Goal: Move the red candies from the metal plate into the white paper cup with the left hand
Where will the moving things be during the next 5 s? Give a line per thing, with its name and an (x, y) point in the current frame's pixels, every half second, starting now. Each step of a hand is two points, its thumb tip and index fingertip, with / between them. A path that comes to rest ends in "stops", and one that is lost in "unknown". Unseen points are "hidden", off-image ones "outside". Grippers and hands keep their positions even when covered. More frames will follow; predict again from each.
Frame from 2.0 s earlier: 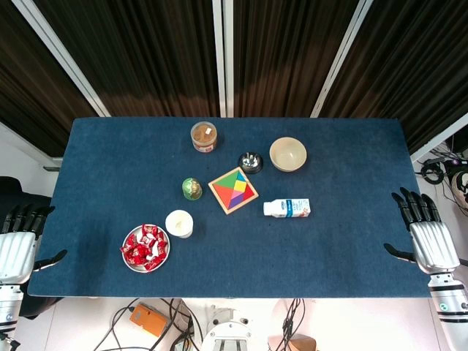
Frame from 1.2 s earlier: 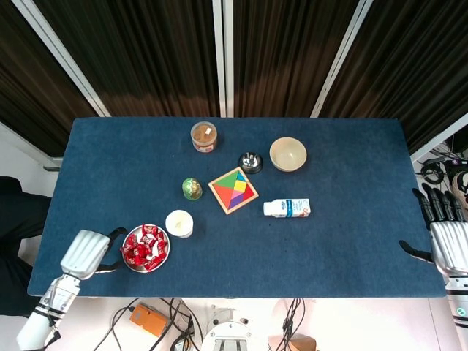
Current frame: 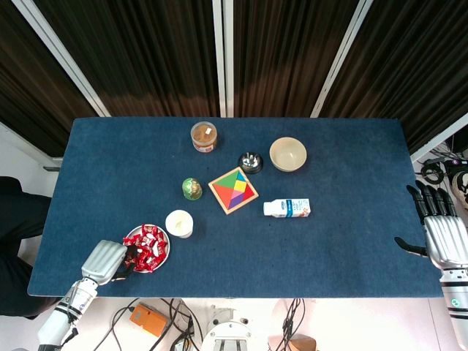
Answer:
red wrapped candy: (130, 260) (135, 241) (166, 223) (178, 220) (185, 225) stops
red wrapped candy: (144, 253) (144, 253) (144, 253) (144, 253) (144, 253) (145, 253) (145, 253) (142, 252) (142, 252) (143, 253) (155, 240)
left robot hand: (134, 264)/(135, 254) (140, 244)/(140, 235) (171, 226)/(170, 220) (180, 222)/(178, 214) (156, 227)/(156, 204) (150, 259)/(156, 233) (149, 266)/(154, 243) (143, 263)/(144, 243) (142, 259)/(142, 246) (143, 258)/(142, 247) (156, 246)/(155, 234)
right robot hand: (395, 238)/(407, 186) (397, 237)/(410, 184) (403, 239)/(419, 186) (403, 238)/(419, 185) (401, 232)/(417, 178) (397, 232)/(411, 178) (398, 233)/(411, 179) (397, 233)/(411, 179) (398, 233)/(411, 179) (398, 233)/(413, 180) (401, 234)/(418, 181)

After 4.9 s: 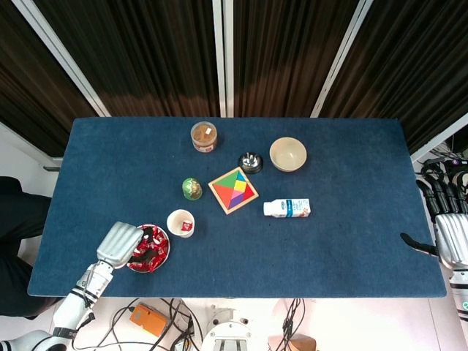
red wrapped candy: (150, 246) (175, 218) (178, 222) stops
red wrapped candy: (140, 252) (143, 253) (143, 253) (143, 253) (143, 253) (140, 253) (134, 251) (142, 240) (167, 223) (179, 223) (183, 225)
left robot hand: (152, 252)/(151, 239) (173, 223)/(173, 214) (174, 230)/(175, 214) (154, 241)/(156, 225) (147, 255)/(150, 239) (146, 260)/(148, 246) (141, 254)/(142, 246) (149, 242)/(149, 235) (174, 226)/(173, 219) (181, 226)/(184, 211) (157, 229)/(160, 212)

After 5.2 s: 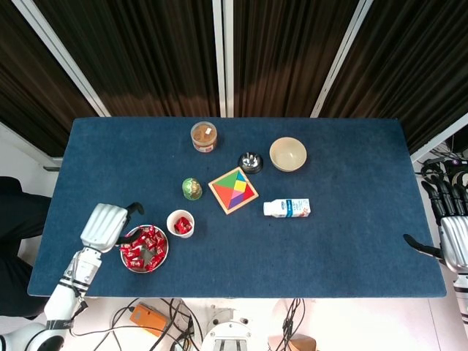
red wrapped candy: (127, 243) (127, 243) (128, 243) (129, 243) (130, 244) (135, 241) (157, 228) (176, 221) (184, 221) stops
left robot hand: (141, 230)/(143, 214) (129, 253)/(128, 233) (127, 254)/(127, 234) (128, 254)/(130, 235) (131, 253)/(132, 237) (134, 249)/(135, 235) (156, 235)/(157, 222) (163, 229)/(164, 214) (147, 236)/(149, 214) (146, 247)/(150, 227) (143, 250)/(146, 234)

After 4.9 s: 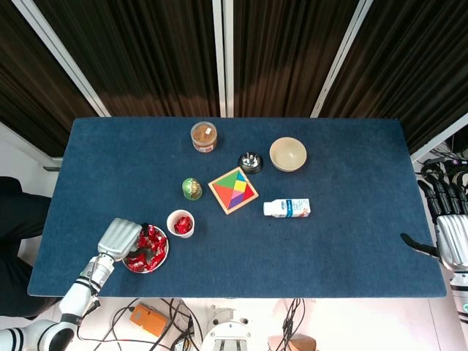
red wrapped candy: (142, 241) (140, 243) (141, 243) (155, 227) (177, 218) stops
red wrapped candy: (136, 258) (136, 258) (136, 258) (136, 257) (136, 257) (136, 257) (136, 257) (137, 257) (135, 254) (133, 253) (137, 248)
red wrapped candy: (137, 265) (137, 265) (137, 265) (137, 265) (137, 265) (137, 265) (136, 263) (137, 265) (133, 260) (132, 257) (137, 252)
left robot hand: (144, 250)/(146, 234) (141, 250)/(143, 236) (141, 249)/(143, 238) (156, 234)/(158, 222) (172, 226)/(175, 213) (152, 237)/(156, 217) (144, 261)/(149, 238) (143, 270)/(145, 248) (136, 268)/(138, 246) (134, 262)/(135, 247) (138, 258)/(140, 243)

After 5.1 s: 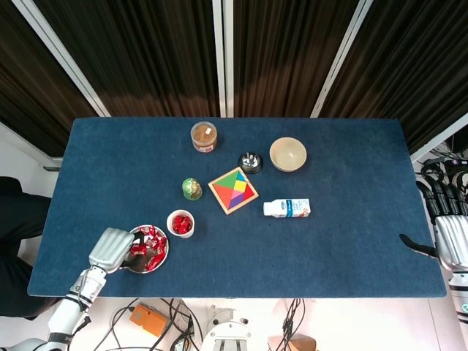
red wrapped candy: (138, 247) (159, 226) (180, 218) stops
red wrapped candy: (137, 252) (156, 231) (178, 222) (178, 225) stops
red wrapped candy: (152, 264) (152, 264) (152, 264) (152, 264) (152, 264) (153, 263) (155, 261) (151, 260) (148, 258) (148, 256) (147, 247)
left robot hand: (139, 257)/(141, 242) (162, 235)/(163, 220) (181, 227)/(183, 213) (172, 229)/(173, 211) (158, 233)/(162, 209) (147, 253)/(150, 231) (153, 269)/(164, 244) (148, 268)/(156, 246) (146, 265)/(151, 247) (146, 263)/(150, 249) (147, 253)/(149, 241)

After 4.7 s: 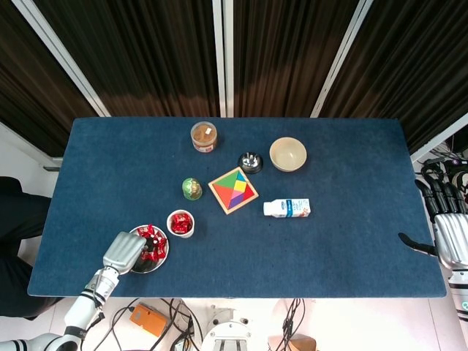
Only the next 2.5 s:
red wrapped candy: (148, 255) (146, 242) (170, 224) (178, 224) (182, 223) (182, 223)
left robot hand: (146, 262)/(150, 249) (147, 248)/(148, 235) (170, 230)/(172, 218) (178, 232)/(179, 217) (162, 227)/(166, 205) (89, 221)/(81, 189)
right robot hand: (399, 233)/(415, 180) (400, 234)/(418, 180) (404, 235)/(422, 181) (403, 234)/(421, 181) (405, 233)/(424, 179) (409, 237)/(430, 185)

